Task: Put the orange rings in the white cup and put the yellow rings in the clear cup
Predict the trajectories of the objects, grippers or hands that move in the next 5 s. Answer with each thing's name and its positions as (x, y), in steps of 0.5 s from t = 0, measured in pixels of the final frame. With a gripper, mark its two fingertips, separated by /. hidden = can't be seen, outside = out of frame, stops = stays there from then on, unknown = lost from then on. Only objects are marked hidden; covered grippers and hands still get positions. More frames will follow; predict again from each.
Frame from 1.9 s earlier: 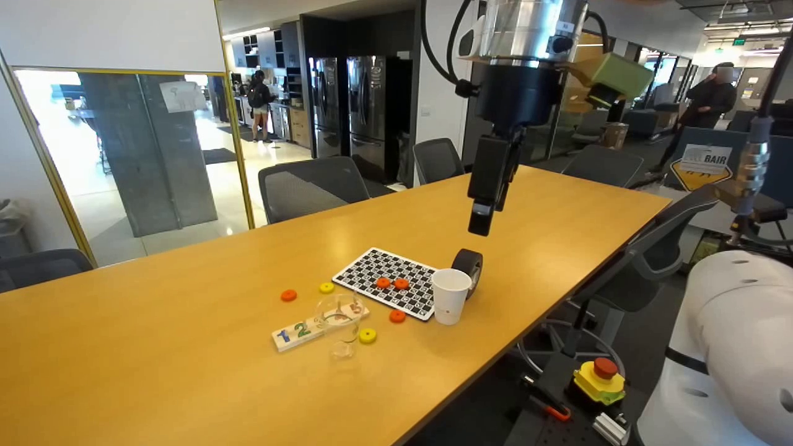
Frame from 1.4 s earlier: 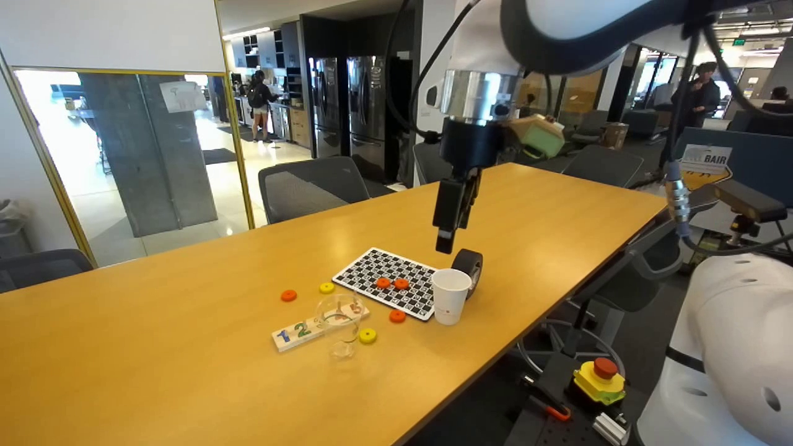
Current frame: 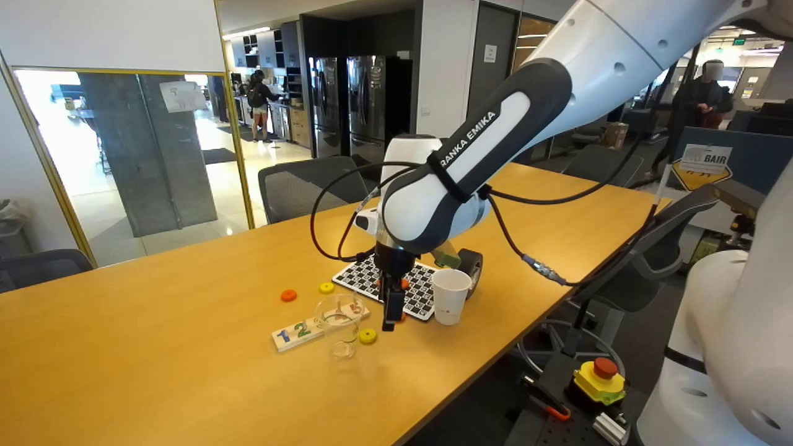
gripper: (383, 299)/(388, 328) (376, 314)/(380, 343) (375, 316)/(379, 344) (371, 316)/(374, 344) (371, 318)/(373, 344) (369, 322)/(370, 342) (378, 324)/(378, 335) (391, 306)/(388, 317) (382, 292)/(378, 304) (358, 286)/(353, 299) (348, 294)/(342, 307)

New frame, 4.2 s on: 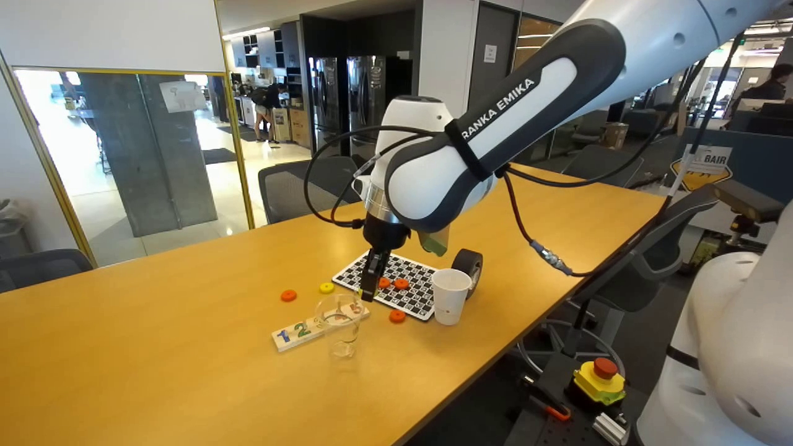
gripper: (372, 286)/(367, 299) (353, 289)/(347, 302) (344, 295)/(337, 306) (344, 290)/(335, 306) (366, 277)/(350, 300) (402, 266)/(392, 292) (401, 284)/(408, 311) (385, 293)/(403, 317) (384, 301)/(407, 320) stops

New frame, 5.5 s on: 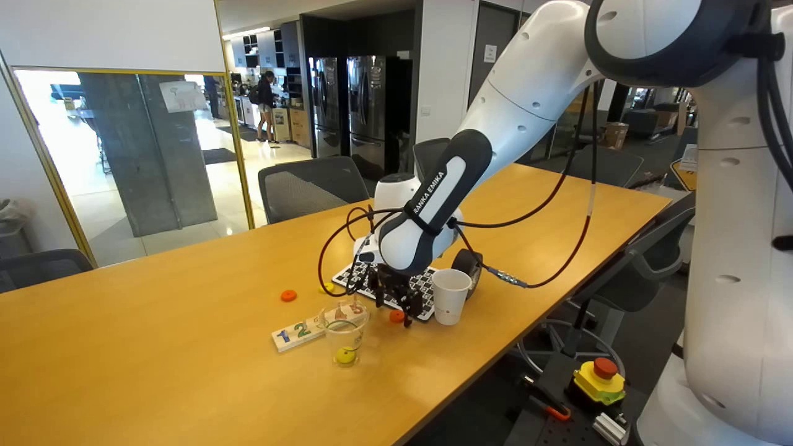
orange ring: (396, 317) (396, 317) (396, 317) (396, 316) (400, 312) (416, 295) (432, 279) (444, 273) hidden hidden hidden
gripper: (380, 307)/(407, 324) (380, 307)/(407, 324) (380, 308)/(408, 323) (385, 312)/(402, 321) (393, 314)/(405, 321) (417, 284)/(427, 291) (438, 266)/(443, 274) (444, 268)/(445, 278) (452, 273)/(453, 284) (448, 255)/(444, 275) (421, 245)/(416, 266)

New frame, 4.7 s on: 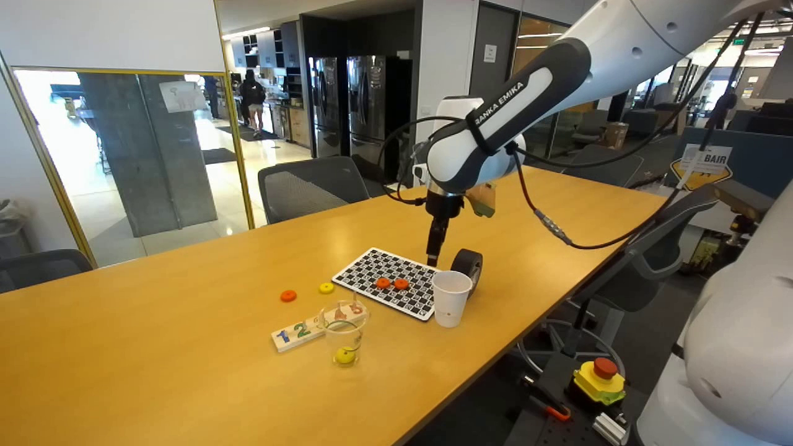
orange ring: (401, 284) (401, 284) (401, 284) (401, 284) (402, 283) (403, 281) (410, 264) (433, 256) (444, 266) (450, 274) hidden
gripper: (438, 245)/(433, 265) (409, 255)/(405, 276) (401, 270)/(399, 290) (404, 271)/(401, 291) (403, 275)/(401, 289) (403, 277)/(401, 286) (411, 261)/(408, 269) (434, 253)/(430, 260) (445, 264)/(440, 271) (455, 273)/(448, 282) (446, 259)/(431, 275)

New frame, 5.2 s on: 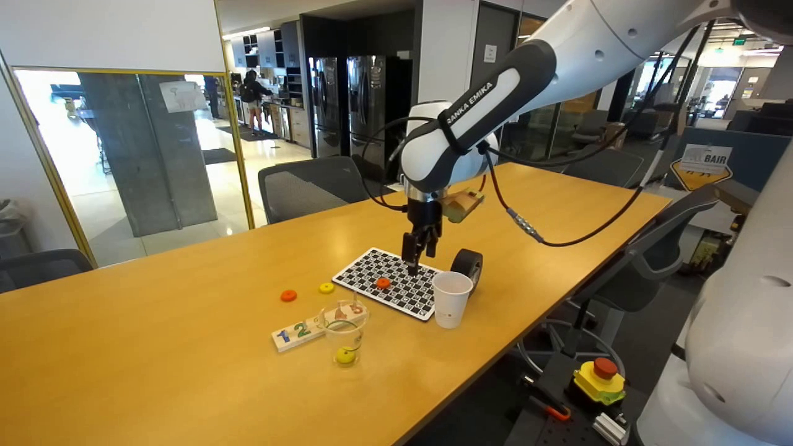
orange ring: (383, 282) (383, 282) (383, 282) (383, 282) (383, 283) (384, 284) (385, 279) (399, 265) (425, 253) (448, 256) (455, 270)
gripper: (430, 257)/(415, 274) (405, 267)/(389, 284) (393, 272)/(376, 288) (392, 273)/(373, 288) (391, 275)/(375, 288) (388, 279)/(379, 286) (388, 278)/(379, 285) (399, 260)/(390, 267) (432, 246)/(422, 252) (452, 251)/(443, 257) (459, 267)/(449, 273)

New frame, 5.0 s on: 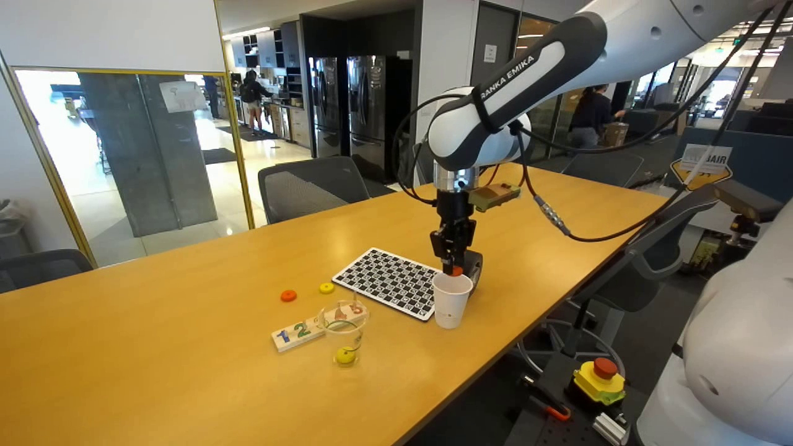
gripper: (459, 267)/(449, 273) (458, 273)/(448, 278) (460, 263)/(440, 273) (427, 242)/(401, 252) (379, 254)/(345, 257) (357, 259)/(322, 256) (348, 269)/(319, 260) (346, 280)/(321, 269) (341, 289)/(316, 278) stops

